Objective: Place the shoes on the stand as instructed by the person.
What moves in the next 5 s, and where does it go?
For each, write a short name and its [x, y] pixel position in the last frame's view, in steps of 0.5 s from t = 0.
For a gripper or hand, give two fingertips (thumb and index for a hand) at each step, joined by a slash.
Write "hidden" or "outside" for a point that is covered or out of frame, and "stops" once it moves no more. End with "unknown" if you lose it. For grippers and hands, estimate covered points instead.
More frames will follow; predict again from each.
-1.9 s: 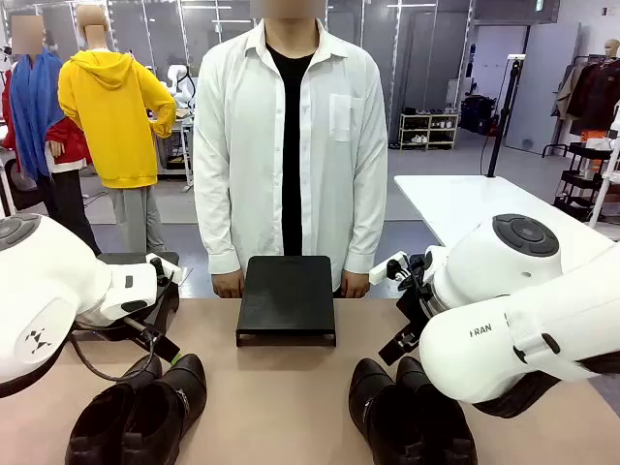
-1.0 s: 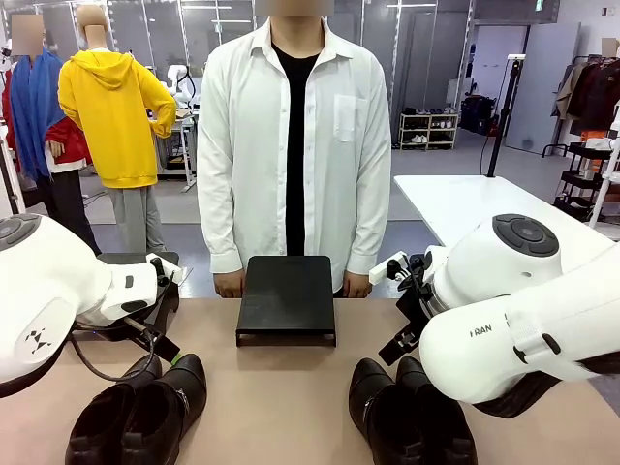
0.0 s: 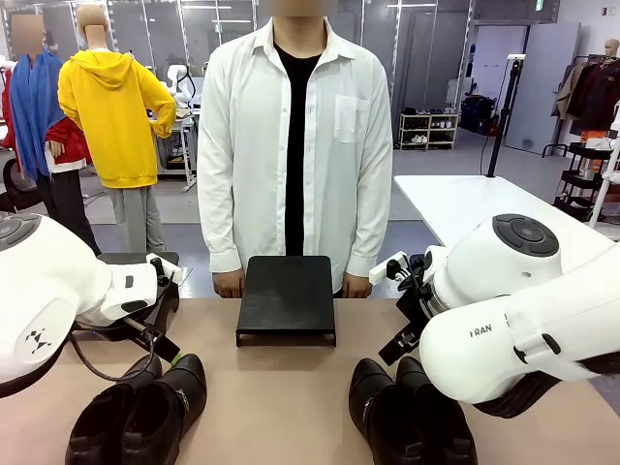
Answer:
hand on the left: [243, 291]/[237, 297] [243, 292]/[237, 298] [244, 292]/[238, 298] [244, 292]/[238, 298] [244, 292]/[238, 298] [246, 291]/[241, 298] [260, 291]/[254, 299] [271, 293]/[265, 302] [256, 297]/[250, 308] [249, 304]/[243, 314] [265, 301]/[258, 311]
hand on the right: [344, 293]/[351, 298] [345, 294]/[352, 298] [346, 293]/[353, 298] [346, 293]/[353, 298] [346, 293]/[353, 298] [349, 292]/[355, 298] [364, 268]/[369, 278] [415, 171]/[438, 178] [410, 185]/[434, 196] [400, 212]/[421, 227] [405, 207]/[423, 225]
robot's left gripper: [176, 360]/[145, 338] [178, 348]/[147, 327] [175, 315]/[145, 300] [99, 264]/[91, 271] outside outside outside stops
robot's right gripper: [418, 335]/[386, 359] [425, 302]/[393, 327] [426, 290]/[389, 306] [482, 277]/[456, 265] [591, 277]/[586, 239] outside outside outside outside outside outside

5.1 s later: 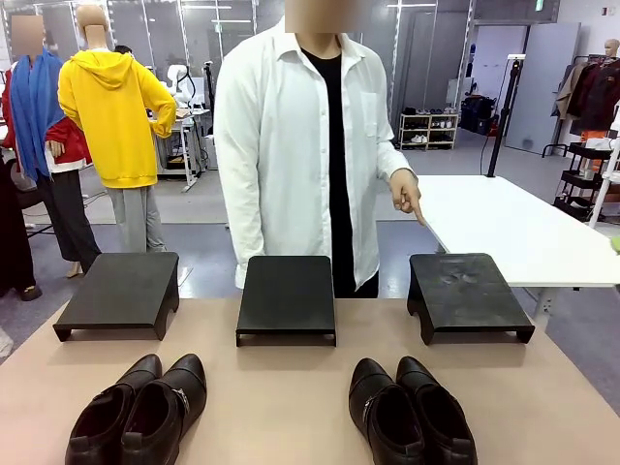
pair of black shoes: [414, 418] [414, 418] [414, 418] [414, 418] [414, 418] [414, 418] [414, 418] [415, 415] [415, 413] [430, 374] [439, 348]
hand on the left: [268, 300]/[262, 310] [299, 291]/[294, 301] [290, 291]/[285, 301] [282, 291]/[277, 301] stops
robot's right gripper: [615, 291]/[610, 247] [520, 301]/[489, 267] [492, 364]/[442, 350] [481, 411]/[426, 406] [461, 416]/[406, 414] [449, 420]/[394, 420] [422, 433]/[413, 433] [419, 436]/[414, 436] [419, 433]/[415, 433] [436, 380]/[432, 379] [446, 346]/[442, 345]

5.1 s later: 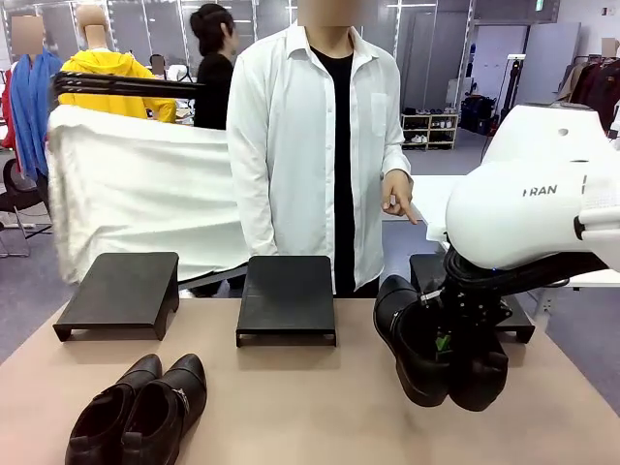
pair of black shoes: [441, 343] [451, 323] [468, 278] [471, 262] [472, 262] [468, 271] [467, 277] [465, 282] stops
hand on the left: [281, 292]/[275, 302] [280, 292]/[274, 302] [277, 292]/[271, 303] [274, 294]/[269, 305] [270, 298]/[264, 308] [265, 301]/[259, 311] [264, 302]/[259, 313] [269, 301]/[263, 311] [274, 297]/[268, 308] stops
hand on the right: [396, 208]/[416, 224] [393, 207]/[412, 223] [392, 206]/[411, 221] [390, 205]/[411, 218] [390, 203]/[412, 216] [389, 204]/[411, 217] [390, 205]/[414, 219] [394, 205]/[416, 219] [388, 231]/[403, 243] [379, 265]/[387, 272] [369, 277]/[375, 283]
robot's right gripper: [447, 348]/[442, 347] [450, 344]/[445, 343] [477, 283]/[473, 282] [480, 265]/[476, 265] [480, 269]/[477, 269] [474, 279]/[471, 279] [479, 285]/[466, 285] [490, 275]/[454, 274] [494, 271]/[455, 270] stops

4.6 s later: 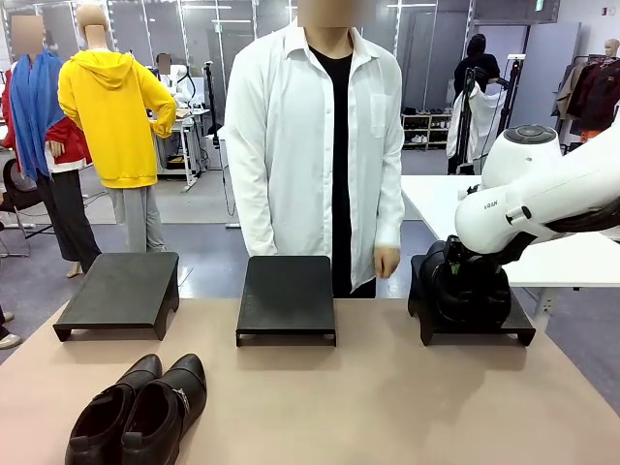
hand on the left: [280, 293]/[274, 303] [275, 295]/[269, 306] [274, 295]/[268, 306] [280, 292]/[274, 302] [267, 265]/[260, 274] [225, 202]/[214, 210] [196, 157]/[183, 165] [219, 187]/[213, 202] [241, 218]/[244, 239] [251, 228]/[256, 251] [257, 225]/[261, 248]
hand on the right: [378, 271]/[384, 278] [366, 278]/[373, 284] [363, 285]/[369, 290] [370, 290]/[376, 295] [368, 291]/[374, 296] [350, 288]/[355, 293] [336, 284]/[342, 290] [338, 282]/[345, 288] [340, 280]/[348, 286] stops
robot's right gripper: [494, 271]/[456, 271] [494, 271]/[456, 271] [501, 251]/[461, 246] [571, 267]/[533, 247] outside outside stops

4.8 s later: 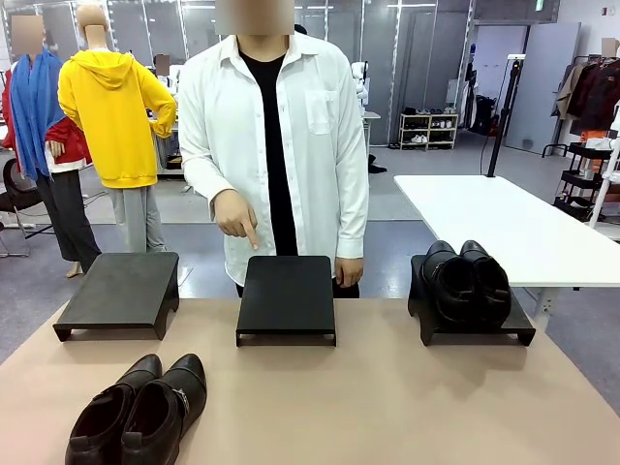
pair of black shoes: [137, 417] [137, 417] [137, 417] [137, 417] [137, 417] [137, 417] [137, 417] [136, 416] [134, 415] [131, 409] [124, 395]
hand on the left: [252, 226]/[257, 249] [264, 224]/[267, 247] [276, 222]/[277, 245] [284, 222]/[282, 245] [291, 223]/[287, 245] [293, 223]/[288, 245] [292, 223]/[287, 246] [285, 223]/[281, 246] [278, 223]/[274, 247] [273, 222]/[269, 246] [271, 221]/[268, 244]
hand on the right: [338, 281]/[346, 287] [353, 281]/[359, 287] [367, 282]/[373, 287] [379, 284]/[385, 288] [389, 285]/[396, 290] [390, 286]/[397, 291] [385, 289]/[391, 295] [375, 290]/[381, 296] [365, 291]/[371, 297] [358, 292]/[364, 297] [357, 292]/[363, 297]
robot's left gripper: outside [60, 230]/[44, 265] [109, 302]/[65, 317] [126, 348]/[73, 356] [135, 377]/[81, 383] [149, 404]/[95, 408] [153, 412]/[99, 416] [132, 430]/[128, 430] [132, 436]/[127, 437] [132, 427]/[127, 427] [120, 398]/[115, 398]

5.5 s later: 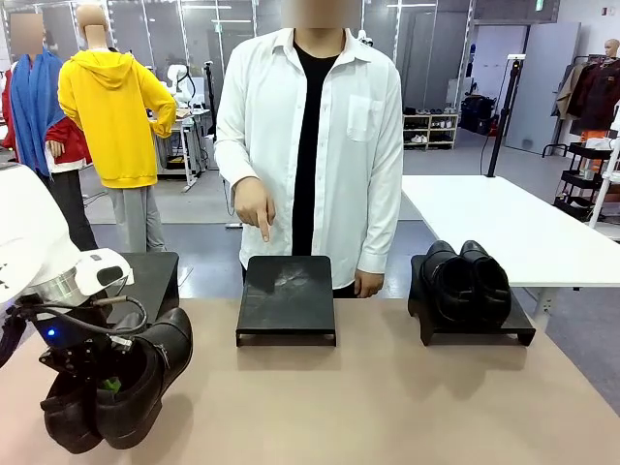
pair of black shoes: [117, 381] [126, 372] [162, 326] [211, 284] [245, 275] [266, 268] [276, 270] [279, 278] stops
hand on the left: [270, 219]/[266, 241] [269, 219]/[264, 241] [270, 218]/[266, 240] [273, 216]/[270, 239] [276, 215]/[272, 238] [275, 215]/[271, 238] [274, 215]/[270, 238] [273, 215]/[270, 238] [274, 216]/[270, 239] [270, 233]/[265, 251] [262, 272]/[255, 282]
hand on the right: [356, 292]/[362, 297] [355, 292]/[361, 297] [355, 291]/[362, 297] [356, 291]/[362, 296] [356, 291]/[362, 296] [356, 290]/[362, 296] [353, 289]/[359, 295] [354, 288]/[360, 294] [357, 287]/[362, 294] [365, 288]/[371, 294] [378, 290]/[384, 295]
robot's left gripper: [115, 391]/[110, 391] [115, 396]/[110, 396] [158, 331]/[153, 331] [212, 290]/[208, 290] [252, 287]/[248, 287] [267, 275]/[263, 275] [276, 278]/[273, 277] [279, 285]/[275, 285] [297, 281]/[264, 278] [300, 278]/[262, 274] [301, 276]/[263, 273]

